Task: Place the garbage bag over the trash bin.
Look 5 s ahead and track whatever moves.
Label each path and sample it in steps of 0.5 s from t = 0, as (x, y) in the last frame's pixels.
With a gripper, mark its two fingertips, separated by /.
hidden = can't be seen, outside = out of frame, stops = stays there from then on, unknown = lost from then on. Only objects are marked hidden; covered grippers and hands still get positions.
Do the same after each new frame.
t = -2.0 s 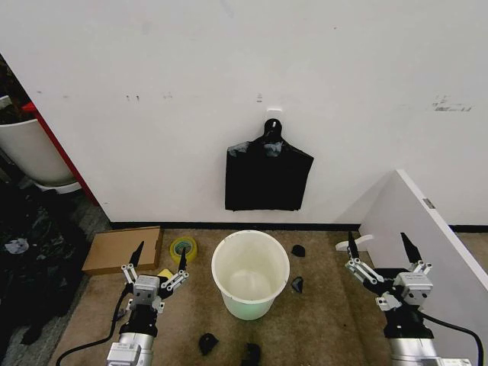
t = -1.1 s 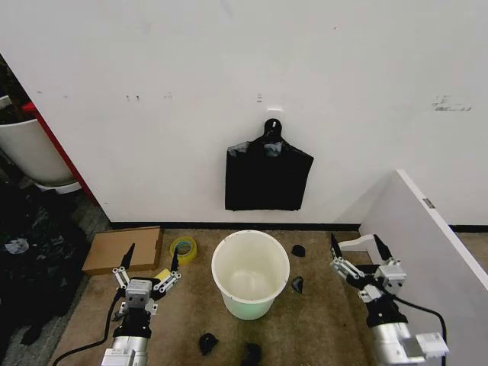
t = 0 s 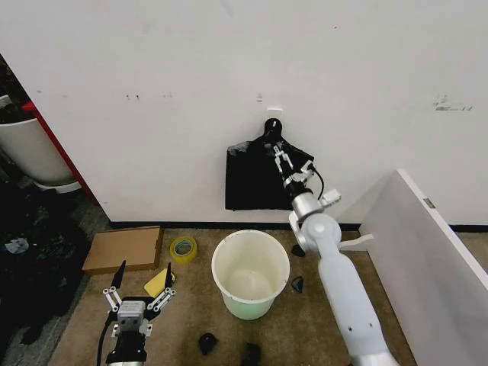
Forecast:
black garbage bag: (268, 172) (268, 172) (268, 172) (268, 172) (267, 172) (267, 173) (269, 177) (270, 181) (270, 186) (270, 188) (267, 185)
robot's left gripper: (126, 264)/(168, 265) (123, 267)/(165, 266) (119, 266)/(162, 265) (118, 277)/(161, 274) (120, 271)/(163, 269) (125, 263)/(168, 262) (129, 259)/(170, 259) (132, 256)/(173, 257) (137, 254)/(177, 256) (157, 240)/(195, 247) (182, 208)/(214, 223)
robot's right gripper: (278, 159)/(273, 143) (277, 157)/(270, 142) (277, 154)/(270, 140) (273, 148)/(270, 142) (274, 148)/(274, 148) (271, 194)/(271, 194) (273, 226)/(273, 226) (261, 255)/(261, 255) (257, 270)/(256, 270) (264, 251)/(264, 251) (255, 240)/(255, 240)

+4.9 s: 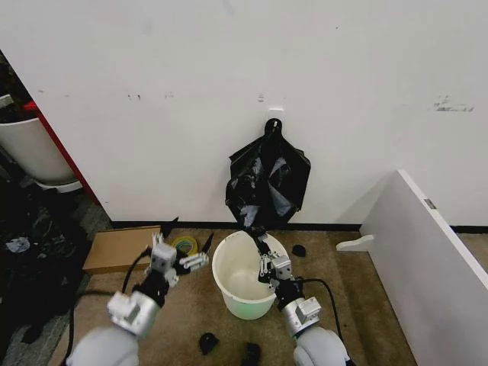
robot's left gripper: (179, 217)/(211, 231) (214, 182)/(241, 200) (240, 194)/(262, 213) (251, 203)/(265, 213) (253, 209)/(255, 210) (242, 195)/(242, 195) (239, 196)/(239, 196) (235, 197)/(235, 197) (234, 197)/(234, 197) (231, 197)/(231, 197) (228, 196)/(228, 196)
robot's right gripper: (256, 240)/(256, 240) (259, 237)/(259, 237) (266, 236)/(266, 236) (267, 234)/(267, 234) (269, 233)/(269, 233) (271, 232)/(265, 234) (287, 219)/(265, 223) (317, 204)/(288, 205) (298, 200)/(272, 202) (291, 196)/(280, 198) (285, 198)/(285, 198)

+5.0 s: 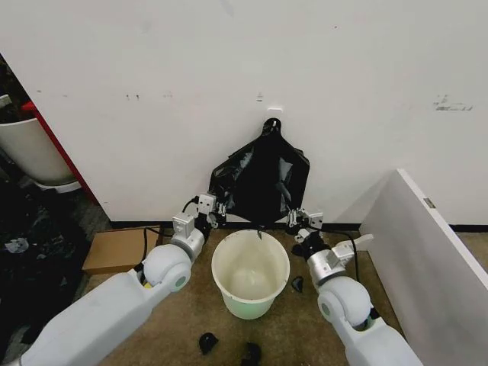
black garbage bag: (259, 182) (258, 187) (259, 197) (261, 210) (263, 220) (265, 226) (265, 234) (253, 247) (253, 255) (255, 259) (253, 272)
robot's left gripper: (228, 196)/(228, 196) (213, 191)/(213, 191) (219, 202)/(219, 202) (224, 207)/(225, 207) (226, 222)/(226, 222) (230, 216)/(230, 216) (239, 238)/(239, 238) (245, 253)/(245, 253) (252, 256)/(252, 256) (229, 261)/(230, 261) (218, 278)/(218, 278)
robot's right gripper: (285, 198)/(285, 198) (291, 198)/(291, 198) (298, 206)/(298, 206) (296, 216)/(296, 216) (284, 233)/(284, 233) (300, 233)/(300, 233) (311, 226)/(311, 226) (283, 252)/(283, 252) (283, 266)/(283, 266) (293, 291)/(293, 291) (295, 300)/(295, 300)

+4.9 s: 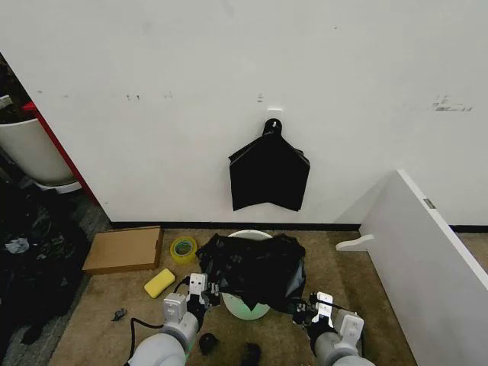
black garbage bag: (254, 271) (249, 276) (245, 279) (242, 280) (238, 281) (235, 281) (237, 281) (232, 280) (232, 281) (237, 282) (242, 282)
robot's left gripper: (220, 275)/(220, 275) (214, 282)/(214, 282) (204, 287)/(204, 287) (198, 284)/(198, 284) (196, 280)/(197, 281) (176, 284)/(193, 287) (164, 288)/(194, 290) (151, 279)/(182, 278) (150, 267)/(181, 265) (172, 278)/(201, 279) (169, 278)/(198, 280)
robot's right gripper: (295, 298)/(295, 298) (289, 304)/(289, 303) (287, 307)/(287, 307) (287, 303)/(287, 303) (290, 300)/(288, 300) (310, 316)/(291, 319) (329, 304)/(296, 306) (312, 289)/(280, 300) (305, 261)/(275, 278) (309, 258)/(284, 262) (294, 251)/(273, 255)

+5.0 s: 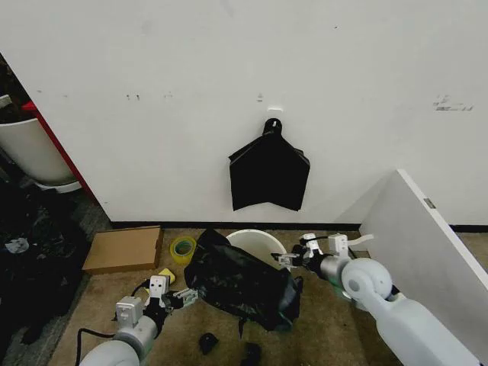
robot's left gripper: (169, 278)/(198, 280) (169, 278)/(197, 279) (172, 277)/(200, 278) (175, 268)/(203, 268) (176, 263)/(203, 261) (178, 247)/(204, 246) (176, 250)/(202, 248) (173, 251)/(199, 248) (173, 252)/(200, 252) (176, 250)/(203, 253) (177, 251)/(204, 253)
robot's right gripper: (294, 251)/(273, 255) (287, 254)/(272, 257) (280, 255)/(275, 255) (287, 251)/(286, 251) (290, 271)/(289, 271) (286, 269)/(285, 269) (280, 268)/(277, 266) (297, 264)/(278, 259) (267, 239)/(241, 248) (227, 230)/(204, 243) (216, 235)/(207, 241)

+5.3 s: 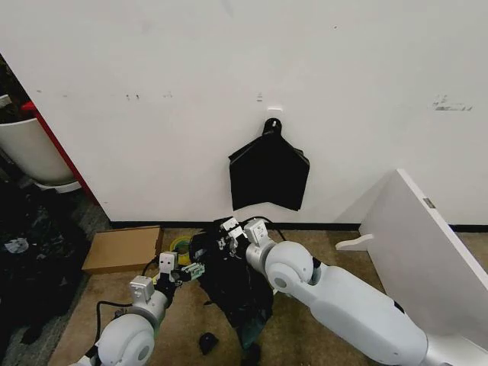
black garbage bag: (234, 281) (235, 280) (235, 280) (233, 280) (234, 280) (234, 279) (233, 280) (229, 277) (221, 270) (224, 272) (225, 273)
robot's left gripper: (177, 250)/(204, 253) (180, 250)/(207, 255) (183, 262)/(210, 271) (202, 275)/(230, 280) (210, 281)/(235, 278) (219, 283)/(242, 278) (214, 282)/(231, 279) (223, 278)/(224, 278) (211, 256)/(213, 255) stops
robot's right gripper: (214, 237)/(213, 238) (222, 231)/(222, 231) (227, 227)/(227, 227) (231, 221)/(216, 227) (264, 231)/(238, 240) (272, 236)/(245, 245) (269, 239)/(242, 248) (270, 241)/(243, 250) (275, 233)/(246, 242) (239, 247)/(211, 252) (229, 253)/(206, 255)

